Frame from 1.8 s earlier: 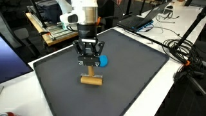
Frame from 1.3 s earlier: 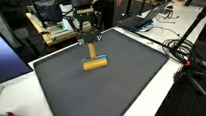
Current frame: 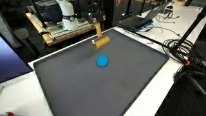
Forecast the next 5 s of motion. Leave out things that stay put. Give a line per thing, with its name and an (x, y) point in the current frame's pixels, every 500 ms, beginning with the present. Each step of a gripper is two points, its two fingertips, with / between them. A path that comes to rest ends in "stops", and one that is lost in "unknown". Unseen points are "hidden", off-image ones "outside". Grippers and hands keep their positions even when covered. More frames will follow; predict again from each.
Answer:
wooden hand roller: (101, 39) (107, 41) (107, 45) (105, 50) (104, 54) (104, 57) stops
gripper: (94, 21)/(99, 20) (104, 25)/(106, 24) (105, 31)/(105, 29) (104, 36)/(104, 34) (103, 41)/(103, 38) (103, 45)/(103, 41) (102, 45)/(102, 41) (105, 45)/(104, 42) stops

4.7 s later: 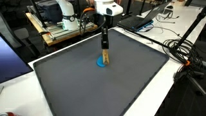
wooden hand roller: (106, 58) (103, 58) (100, 58) (98, 58) (97, 58) (99, 58) (101, 57) (103, 57) (105, 57) (106, 58) (107, 58)
gripper: (105, 46)/(104, 42) (103, 45)/(103, 42) (100, 46)/(100, 42) (98, 46)/(98, 42) (98, 46)/(98, 42) (99, 45)/(100, 42) (101, 45)/(102, 41) (103, 46)/(105, 42) (106, 46)/(108, 43) (105, 46)/(107, 43) (104, 46)/(107, 43)

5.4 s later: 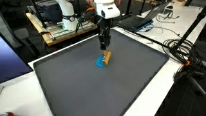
wooden hand roller: (106, 58) (103, 57) (99, 57) (96, 56) (93, 56) (94, 56) (95, 54) (101, 53) (105, 56) (105, 58) (105, 59)
gripper: (104, 46)/(106, 42) (103, 46)/(105, 42) (102, 45)/(104, 42) (95, 45)/(98, 41) (93, 45)/(95, 41) (91, 45)/(94, 41) (90, 44)/(94, 40) (97, 40)/(101, 36) (102, 44)/(106, 40) (102, 47)/(106, 43) (102, 47)/(105, 44)

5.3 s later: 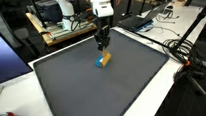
wooden hand roller: (105, 59) (104, 59) (104, 59) (103, 58) (101, 58) (98, 57) (95, 57) (96, 55) (97, 53) (100, 53) (104, 57)
gripper: (102, 47)/(105, 44) (101, 47)/(104, 43) (101, 47)/(104, 43) (101, 46)/(103, 43) (99, 46)/(101, 42) (97, 45)/(99, 42) (94, 45)/(97, 42) (91, 45)/(94, 42) (88, 42)/(92, 38) (96, 40)/(100, 36) (102, 45)/(106, 41)

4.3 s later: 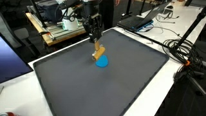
wooden hand roller: (98, 52) (103, 55) (107, 59) (106, 58) (105, 58) (104, 58) (102, 57) (100, 57) (99, 57) (99, 57) (105, 57)
gripper: (93, 39)/(97, 36) (101, 43)/(105, 40) (102, 47)/(105, 43) (102, 46)/(104, 43) (101, 46)/(104, 43) (101, 46)/(103, 42) (99, 45)/(101, 42) (98, 45)/(100, 41) (95, 45)/(98, 41) (97, 45)/(99, 41) (102, 45)/(104, 42)

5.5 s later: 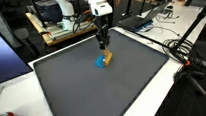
wooden hand roller: (107, 58) (106, 58) (104, 57) (102, 56) (98, 56) (95, 56) (93, 56) (94, 55) (101, 53) (103, 54) (103, 55)
gripper: (103, 46)/(106, 43) (102, 46)/(105, 42) (101, 45)/(103, 42) (99, 44)/(101, 41) (96, 44)/(98, 41) (94, 44)/(96, 41) (89, 45)/(92, 41) (89, 42)/(92, 39) (97, 40)/(99, 37) (100, 43)/(102, 40) (100, 45)/(102, 41)

